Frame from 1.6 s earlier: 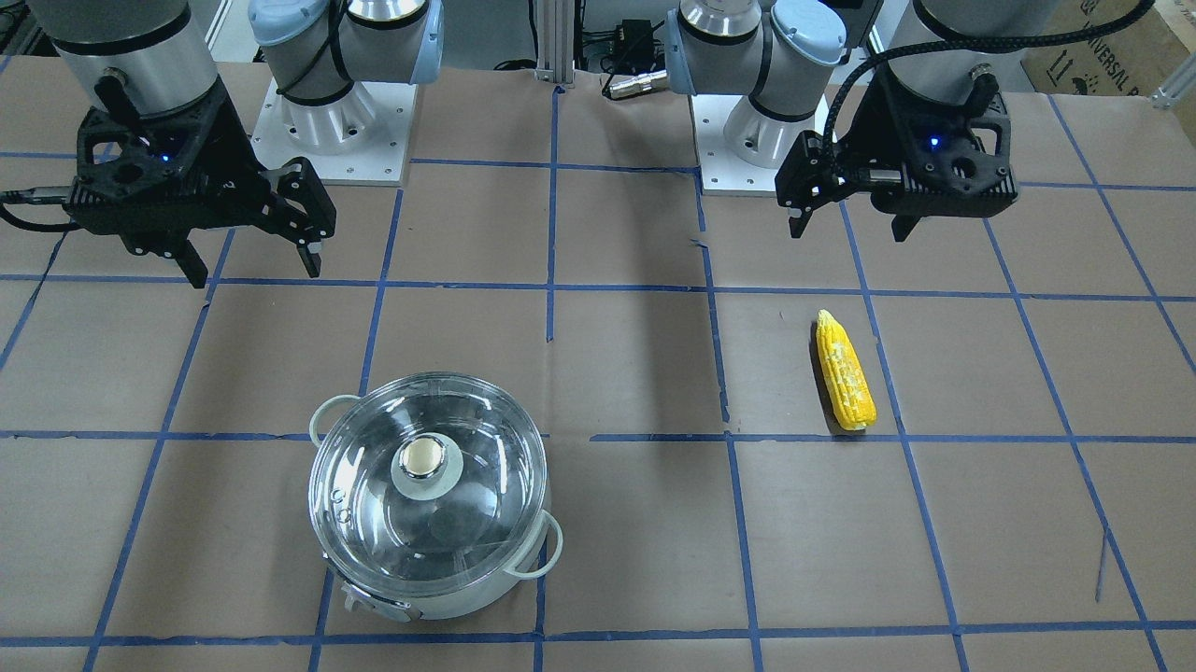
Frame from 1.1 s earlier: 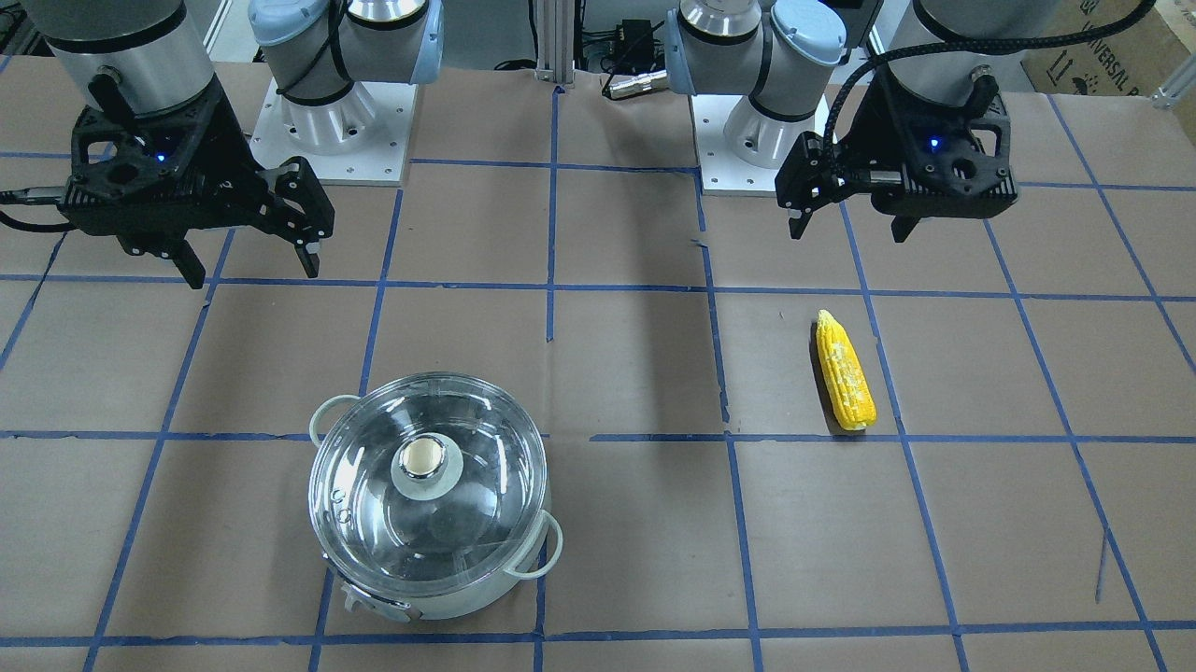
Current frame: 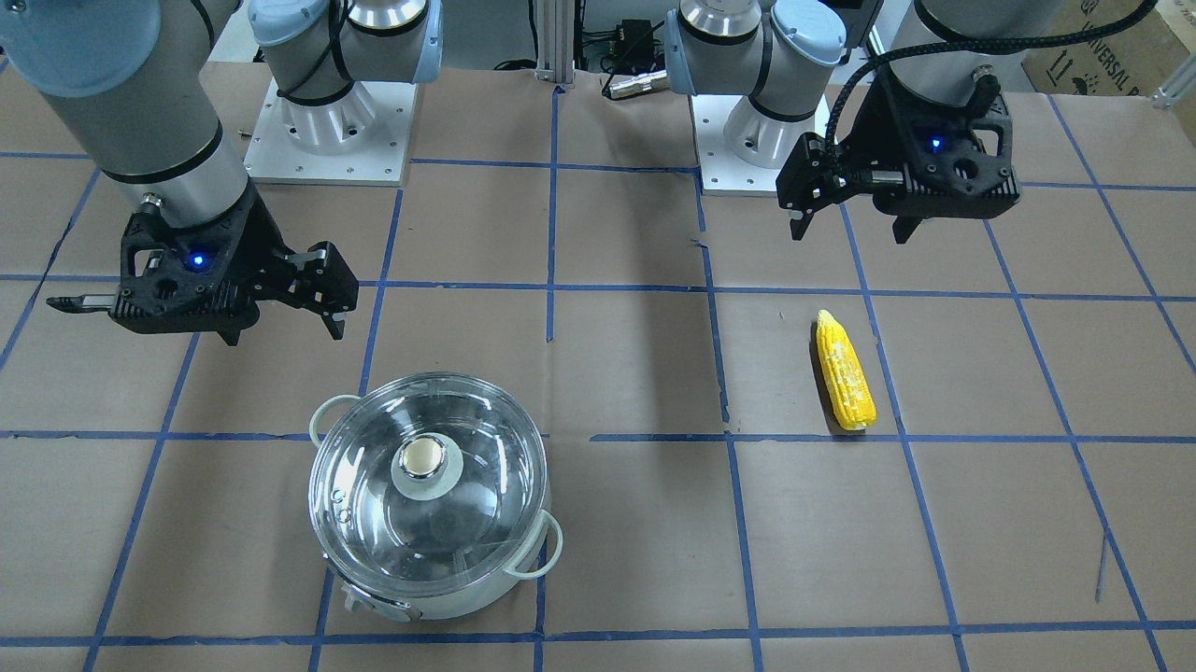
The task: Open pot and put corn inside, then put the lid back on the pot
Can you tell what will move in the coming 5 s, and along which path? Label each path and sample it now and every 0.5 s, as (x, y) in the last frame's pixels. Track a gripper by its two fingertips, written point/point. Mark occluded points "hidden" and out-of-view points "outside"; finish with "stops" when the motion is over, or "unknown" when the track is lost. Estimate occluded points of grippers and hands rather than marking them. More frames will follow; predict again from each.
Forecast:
glass pot lid: (428, 480) (428, 480) (428, 480) (428, 480) (428, 480) (428, 480) (420, 473) (410, 464) (333, 386) (281, 339) (258, 327)
robot's left gripper: (892, 238)/(798, 235) (891, 235)/(797, 232) (890, 235)/(796, 233) (890, 235)/(797, 233) (891, 236)/(797, 234) (891, 237)/(797, 234) (891, 237)/(797, 234) (891, 237)/(797, 234) (883, 239)/(792, 236) (862, 304)/(783, 301) (890, 348)/(821, 341)
robot's right gripper: (336, 333)/(241, 337) (337, 342)/(243, 346) (344, 390)/(249, 394) (427, 421)/(335, 425) (458, 461)/(369, 466) (458, 470)/(374, 475) (445, 471)/(392, 474) (430, 455)/(381, 458) (374, 386)/(321, 390) (260, 289)/(204, 293) (244, 286)/(190, 288)

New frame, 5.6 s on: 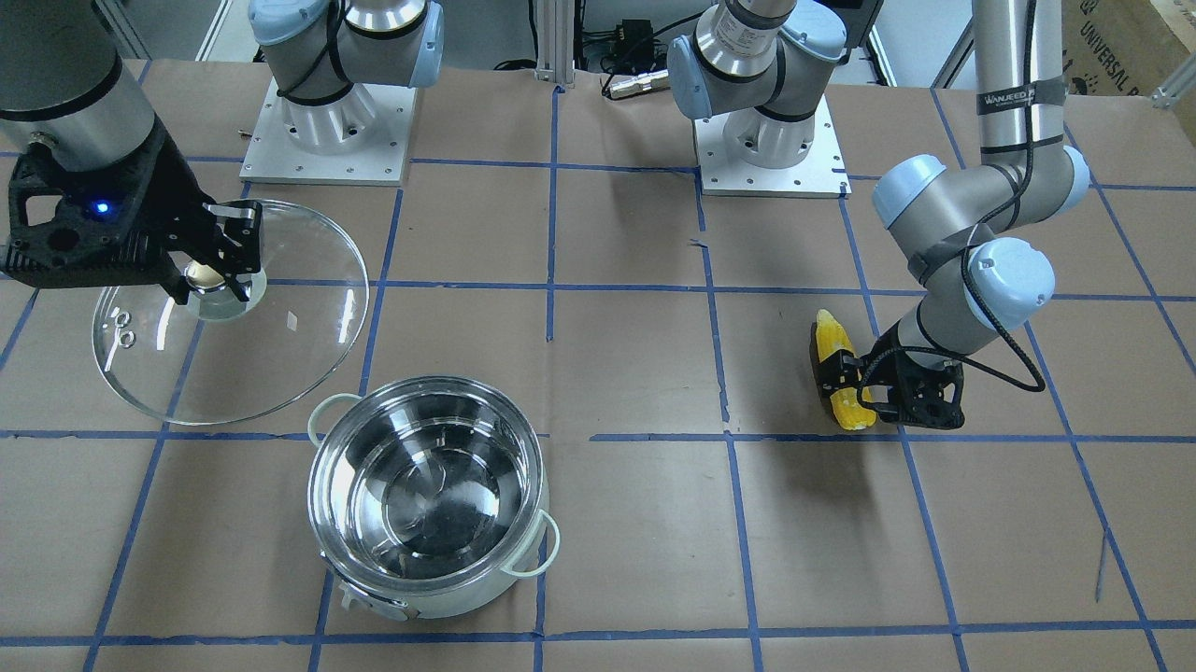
glass pot lid: (230, 312) (228, 318) (225, 324) (209, 333) (180, 346) (152, 345) (123, 343) (95, 340) (149, 347) (214, 355) (332, 416)
yellow corn cob: (845, 371) (826, 364) (808, 356) (744, 357) (642, 365) (576, 408) (514, 456) (451, 503) (440, 505) stops
robot's left gripper: (886, 398)/(826, 391) (860, 402)/(818, 398) (838, 388)/(818, 387) (772, 382)/(751, 382) (660, 397)/(637, 398) (529, 462)/(503, 461) (467, 520)/(439, 520) (481, 515)/(417, 511) (529, 507)/(439, 498) (697, 449)/(607, 438) (839, 326)/(746, 322)
robot's right gripper: (245, 294)/(191, 297) (244, 299)/(190, 302) (241, 302)/(186, 304) (239, 324)/(184, 326) (203, 330)/(148, 331) (99, 325)/(43, 322) (92, 325)/(37, 322) (96, 325)/(40, 322) (104, 325)/(48, 322) (271, 353)/(218, 351) (406, 422)/(356, 427)

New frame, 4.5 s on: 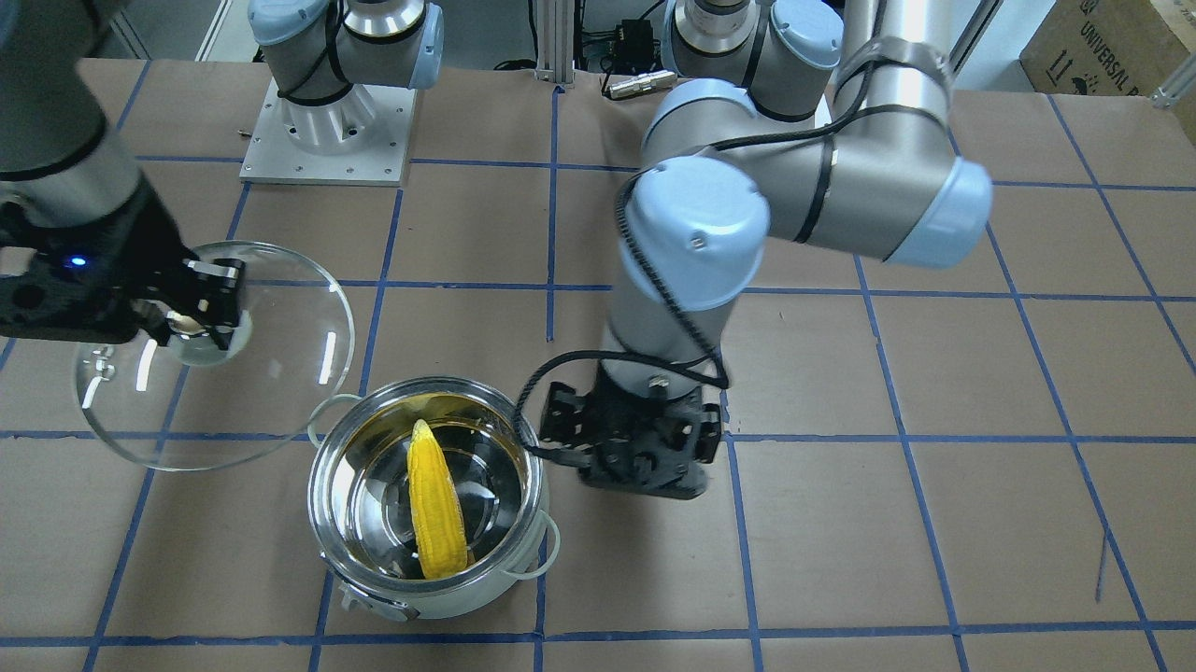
glass pot lid: (215, 355) (335, 417) (414, 461) (421, 470) (429, 480) stops
robot's left gripper: (701, 446)/(610, 436) (841, 324)/(748, 320) (871, 290)/(772, 286) (883, 276)/(788, 275) (871, 263)/(780, 262) stops
robot's right gripper: (274, 355)/(222, 353) (407, 423)/(357, 428) (438, 448)/(390, 457) (447, 463)/(400, 474) (456, 467)/(411, 479) (448, 469)/(403, 482) (444, 470)/(399, 483) (441, 470)/(396, 483) (452, 462)/(377, 484) (456, 469)/(366, 496) (431, 481)/(339, 506)

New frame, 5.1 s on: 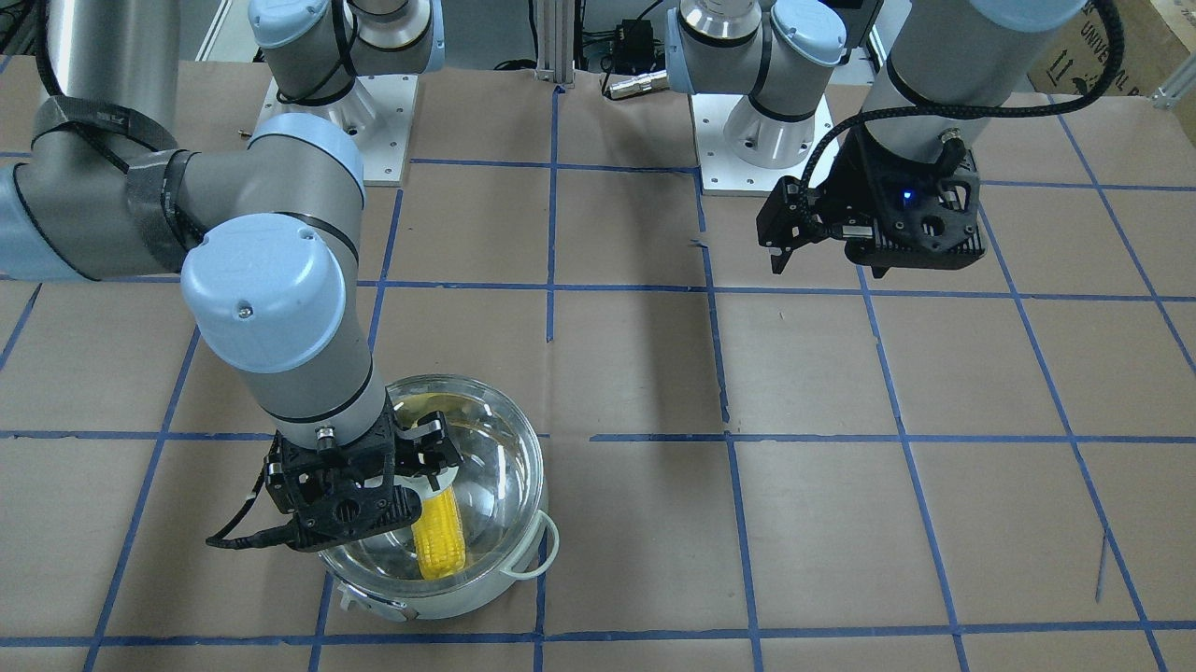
yellow corn cob: (435, 502) (438, 501) (443, 500) (461, 495) stops
robot's right gripper: (430, 481)/(337, 505) (421, 477)/(329, 500) (415, 479)/(322, 502) (418, 489)/(322, 514) (423, 487)/(331, 511) (426, 489)/(335, 513) (427, 495)/(336, 518) (428, 489)/(339, 512) (425, 500)/(331, 524) (390, 454)/(287, 475) (310, 341)/(206, 351)

